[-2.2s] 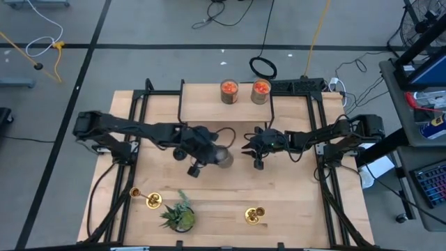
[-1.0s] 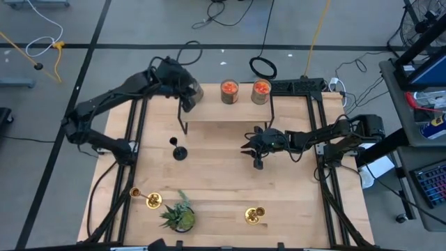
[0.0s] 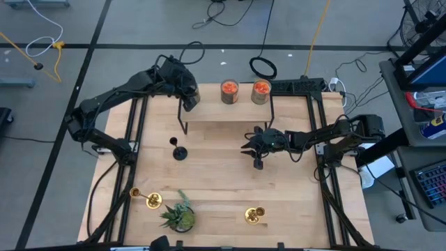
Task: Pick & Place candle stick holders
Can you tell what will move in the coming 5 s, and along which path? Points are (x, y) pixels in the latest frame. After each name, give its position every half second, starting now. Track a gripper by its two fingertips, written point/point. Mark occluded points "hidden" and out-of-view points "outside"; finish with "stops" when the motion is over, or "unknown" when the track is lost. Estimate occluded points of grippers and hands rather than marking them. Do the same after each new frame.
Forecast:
robot's left gripper: (195, 91)/(196, 94) (195, 90)/(197, 93) (181, 117)/(181, 121) (168, 131)/(168, 134) (171, 135)/(172, 138) (167, 139)/(169, 142) (171, 149)/(172, 152) (178, 151)/(179, 154) (177, 156)/(178, 159) (173, 151)/(175, 154) (178, 149)/(179, 152)

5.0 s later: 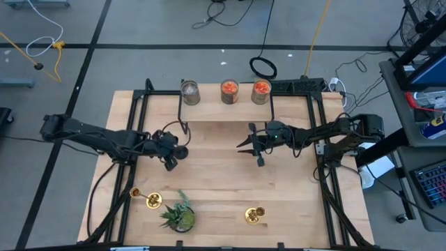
black candlestick holder: (178, 150) (180, 149) (180, 148) (194, 151) (199, 135) (195, 111) stops
robot's left gripper: (178, 149)/(179, 152) (177, 146)/(179, 149) (180, 142)/(182, 145) (193, 146)/(193, 146) (197, 128)/(197, 129) (196, 104)/(196, 105) (195, 102)/(196, 102) (195, 100)/(197, 103) (194, 99)/(198, 104) (194, 100)/(199, 107) (189, 101)/(193, 108)

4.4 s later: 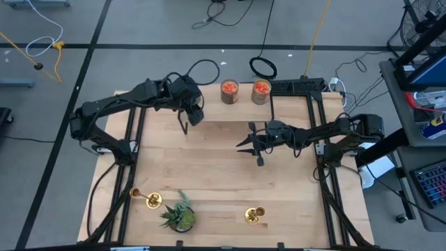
gold candlestick holder: (254, 215) (254, 215) (254, 215) (254, 215) (254, 215) (254, 215) (254, 215) (254, 215) (255, 215) (241, 162) (254, 110)
robot's left gripper: (195, 100)/(199, 107) (189, 100)/(194, 108) (184, 103)/(188, 111) (165, 113)/(168, 122) (171, 123)/(174, 131) (173, 123)/(176, 132) (173, 123)/(176, 132) (174, 121)/(176, 130) (177, 117)/(179, 126) (182, 115)/(184, 124) (182, 115)/(185, 124)
robot's right gripper: (236, 149)/(236, 146) (236, 149)/(236, 146) (237, 150)/(236, 146) (238, 158)/(236, 150) (266, 173)/(262, 166) (270, 197)/(264, 190) (261, 211)/(254, 205) (255, 220)/(248, 213) (252, 216)/(251, 215) (241, 153)/(241, 153) (249, 91)/(249, 90)

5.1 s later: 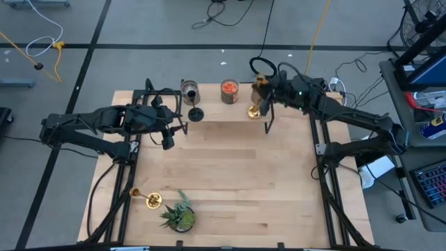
gold candlestick holder: (148, 198) (148, 198) (148, 198) (148, 198) (148, 198) (148, 198) (148, 198) (158, 205) (161, 210) stops
robot's left gripper: (182, 115)/(185, 124) (181, 116)/(184, 125) (180, 118)/(183, 127) (170, 124)/(173, 133) (151, 143)/(154, 151) (143, 155)/(144, 164) (137, 179)/(137, 188) (139, 180)/(138, 189) (145, 172)/(146, 180) (142, 173)/(144, 181) (149, 183)/(147, 192)
robot's right gripper: (252, 85)/(252, 85) (256, 83)/(257, 83) (257, 89)/(260, 84) (270, 106)/(275, 98) (255, 136)/(256, 127) (253, 149)/(254, 140) (253, 151)/(253, 142) (251, 149)/(251, 140) (248, 149)/(248, 140) stops

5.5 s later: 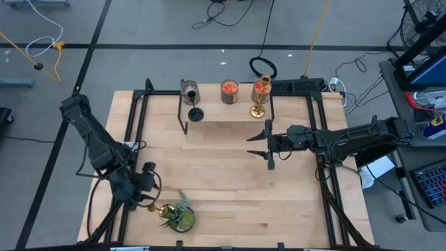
gold candlestick holder: (161, 211) (161, 210) (161, 209) (162, 209) (166, 204) (184, 179) (205, 142) (220, 122) (223, 111) (225, 104) (225, 104)
robot's left gripper: (160, 190)/(156, 199) (161, 201)/(154, 210) (164, 203)/(158, 212) (164, 204)/(159, 212) (165, 204)/(164, 206) (183, 175)/(183, 178) (202, 136)/(202, 138) (225, 103)/(226, 105) (229, 90)/(230, 93) (227, 87)/(228, 90) (226, 86)/(229, 92)

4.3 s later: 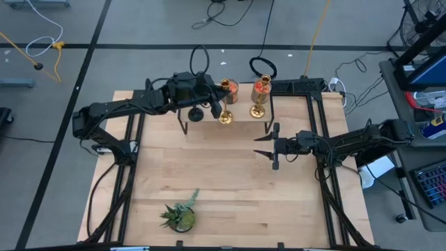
robot's left gripper: (228, 88)/(229, 90) (226, 87)/(229, 91) (224, 89)/(228, 97) (213, 85)/(217, 93) (177, 97)/(180, 106) (170, 126)/(170, 135) (178, 134)/(178, 143) stops
robot's right gripper: (253, 149)/(254, 140) (253, 149)/(254, 140) (253, 149)/(254, 140) (253, 149)/(254, 140) (255, 148)/(255, 139) (265, 148)/(265, 139) (274, 149)/(274, 140) (275, 146)/(277, 137) (276, 157)/(275, 148) (275, 153)/(275, 144) (275, 152)/(275, 146)

